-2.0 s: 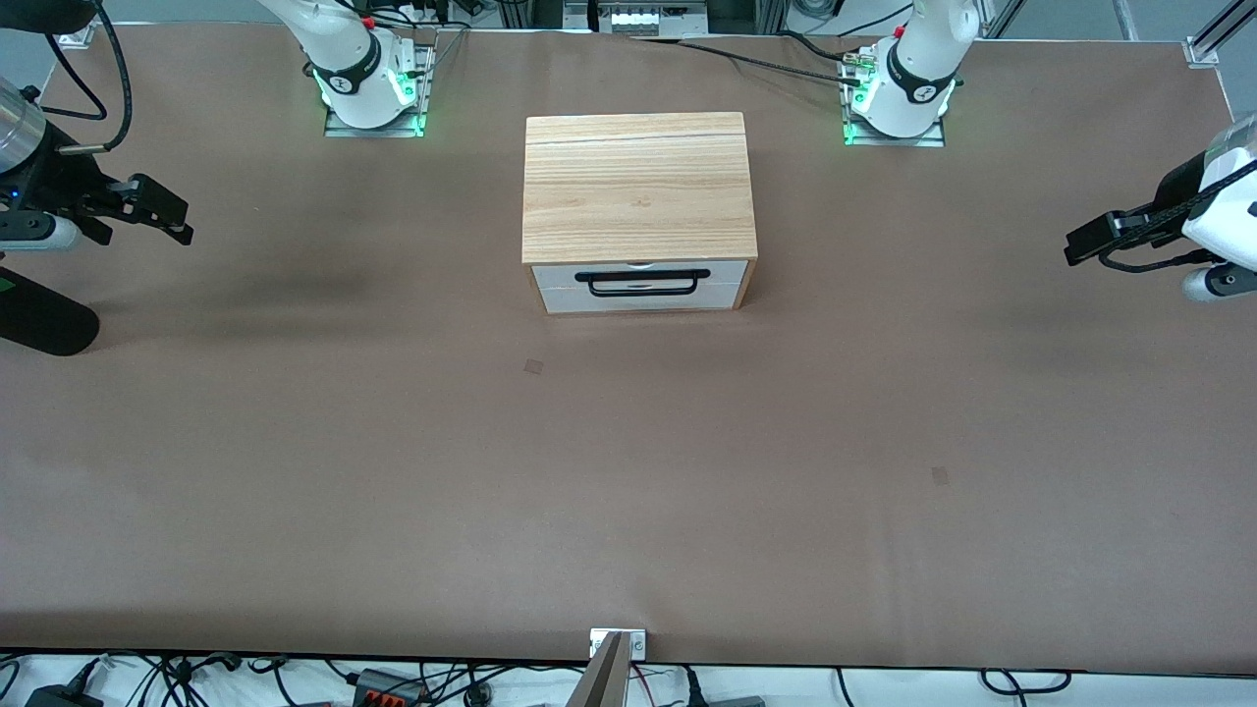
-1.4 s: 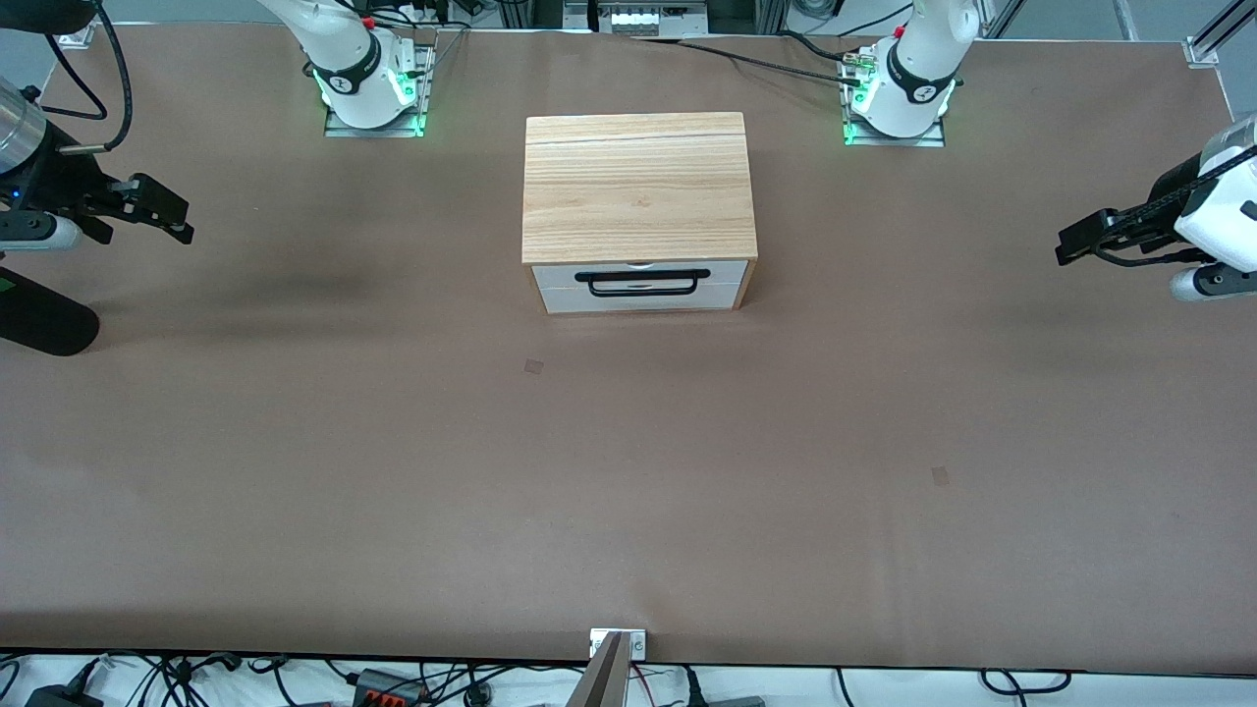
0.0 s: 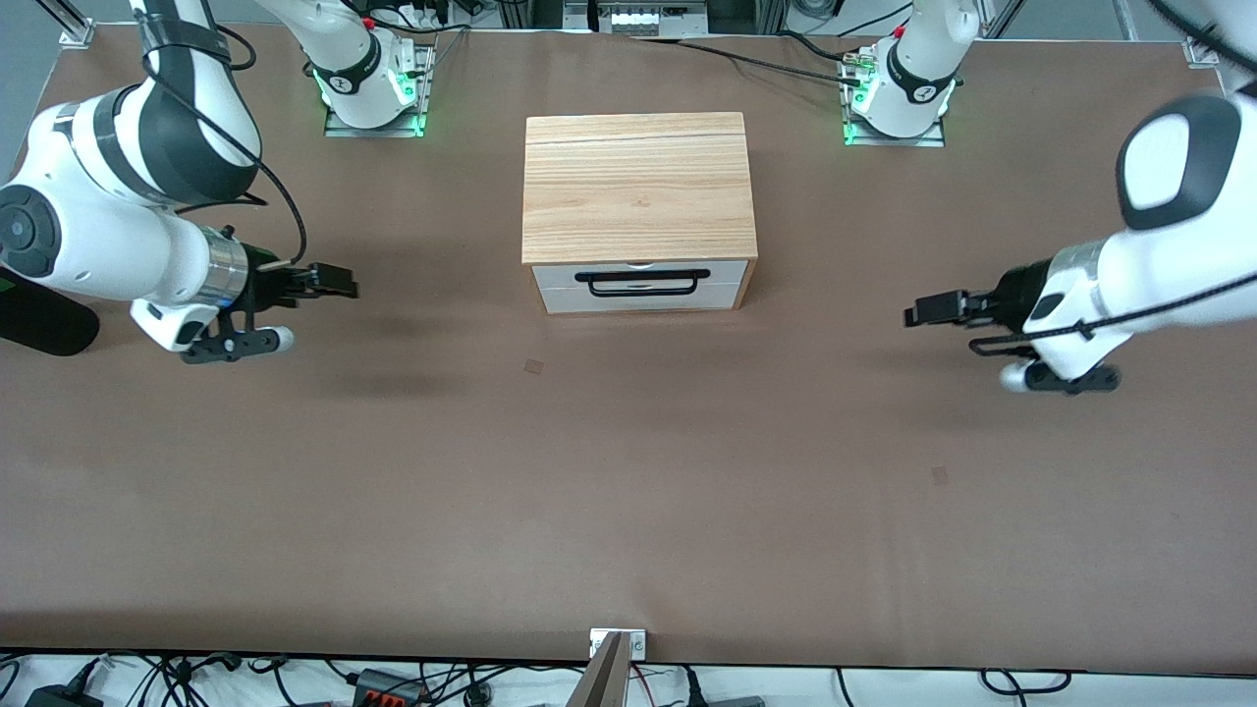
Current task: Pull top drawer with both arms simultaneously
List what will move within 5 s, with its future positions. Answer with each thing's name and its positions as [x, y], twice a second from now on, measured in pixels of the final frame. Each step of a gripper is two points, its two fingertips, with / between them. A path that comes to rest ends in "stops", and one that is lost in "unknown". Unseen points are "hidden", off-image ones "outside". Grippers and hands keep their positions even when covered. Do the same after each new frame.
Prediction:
robot's left gripper: [906, 318]/[961, 320] [825, 341]/[859, 358] [770, 340]/[778, 367] [717, 316]/[711, 339] [706, 291]/[699, 314] [687, 278]/[681, 293] [684, 277]/[680, 288] [684, 280]/[681, 288] [684, 284]/[683, 288] [684, 287]/[683, 291] [687, 302]/[685, 305]
robot's right gripper: [294, 301]/[350, 292] [414, 303]/[451, 289] [497, 324]/[511, 297] [556, 312]/[549, 287] [598, 299]/[592, 277] [603, 299]/[599, 281] [612, 289]/[611, 277] [614, 285]/[613, 281] [615, 285]/[614, 281] [615, 288]/[615, 284] [617, 304]/[617, 300]

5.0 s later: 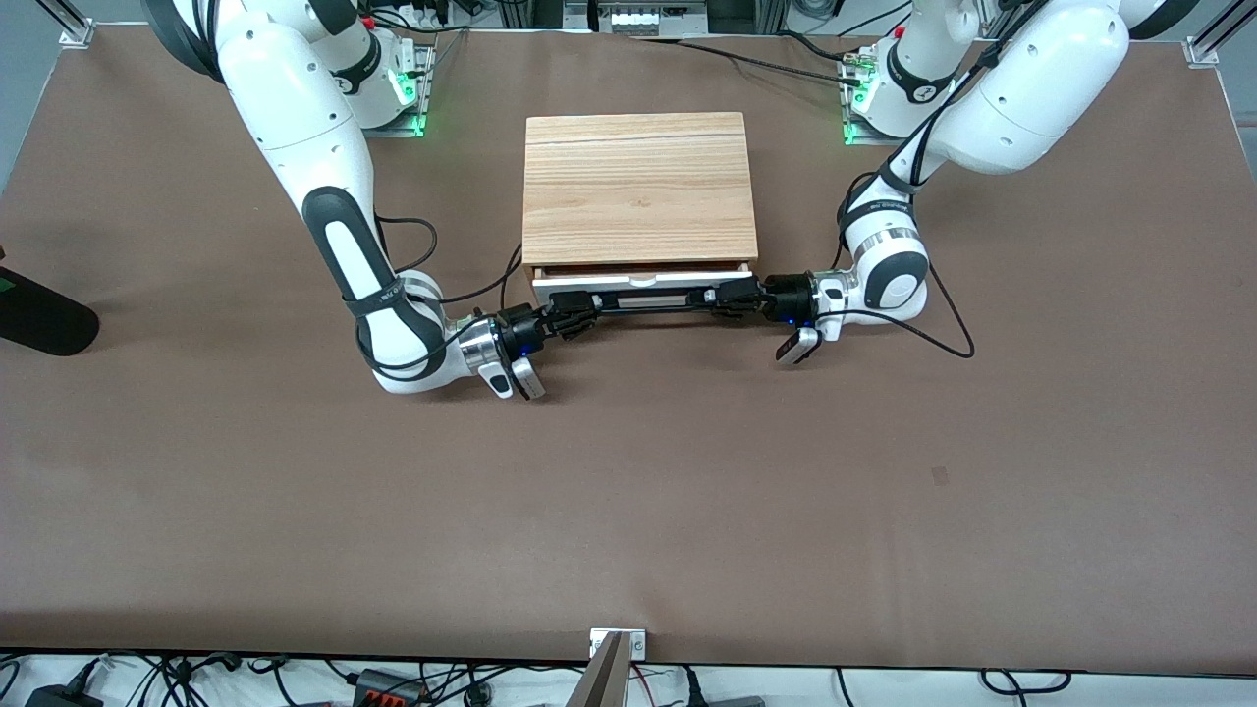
white-fronted top drawer with black handle: [642, 287] [642, 298] [644, 308] stops
robot's left gripper: [687, 300]/[685, 304] [690, 322]/[688, 325] [693, 344]/[691, 347] [693, 358]/[691, 361] [714, 379]/[711, 385] [727, 385]/[720, 393] [776, 398]/[767, 408] [851, 392]/[858, 406] [959, 350]/[992, 374] [1054, 311]/[1113, 334] [1101, 306]/[1176, 319]
robot's right gripper: [617, 302]/[616, 298] [619, 325]/[619, 321] [622, 350]/[622, 345] [622, 361]/[622, 356] [604, 385]/[605, 367] [598, 399]/[599, 377] [570, 407]/[583, 383] [510, 408]/[542, 379] [415, 407]/[462, 371] [331, 387]/[386, 367] [264, 374]/[330, 373]

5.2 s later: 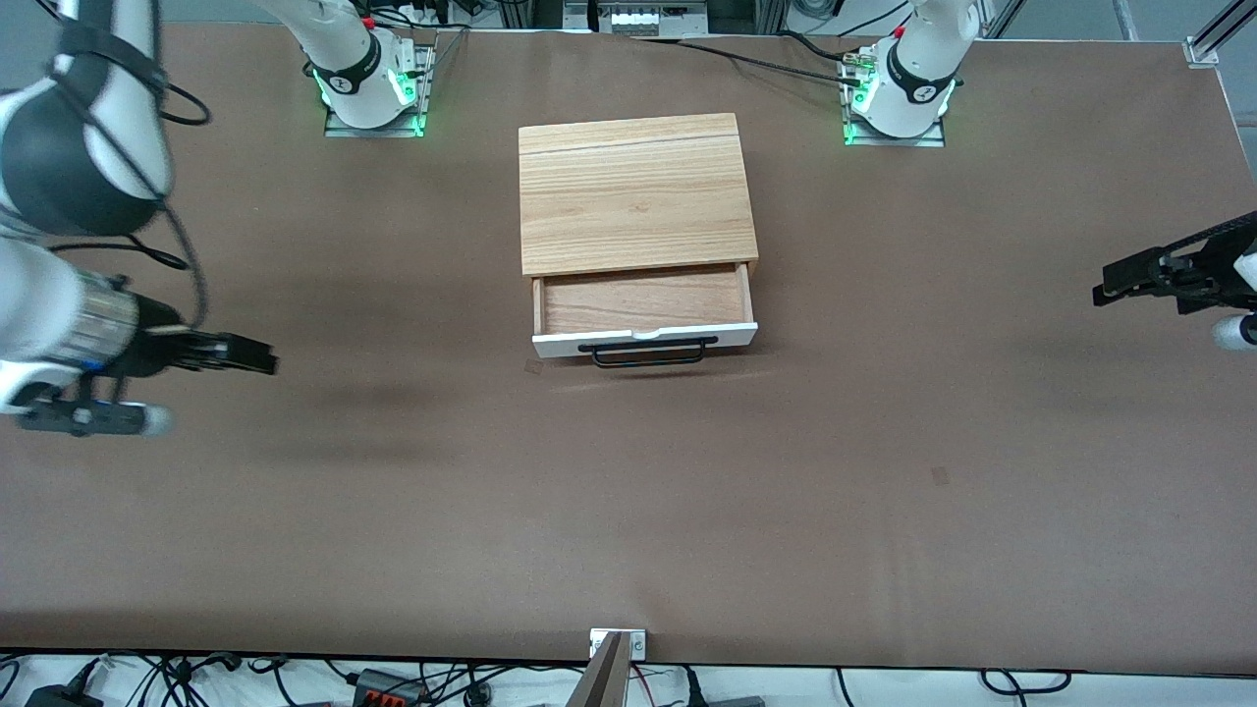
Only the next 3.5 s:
robot's left gripper: [1097, 297]/[1174, 306] [1062, 251]/[1145, 263] [1022, 234]/[1103, 245] [1054, 221]/[1132, 224] [1054, 226]/[1132, 229] [1055, 229]/[1132, 231] stops
robot's right gripper: [203, 363]/[270, 366] [60, 339]/[133, 346] [53, 317]/[132, 322] [87, 278]/[161, 282] [84, 280]/[160, 283] [88, 279]/[164, 282] [86, 276]/[162, 279] [81, 268]/[158, 270]

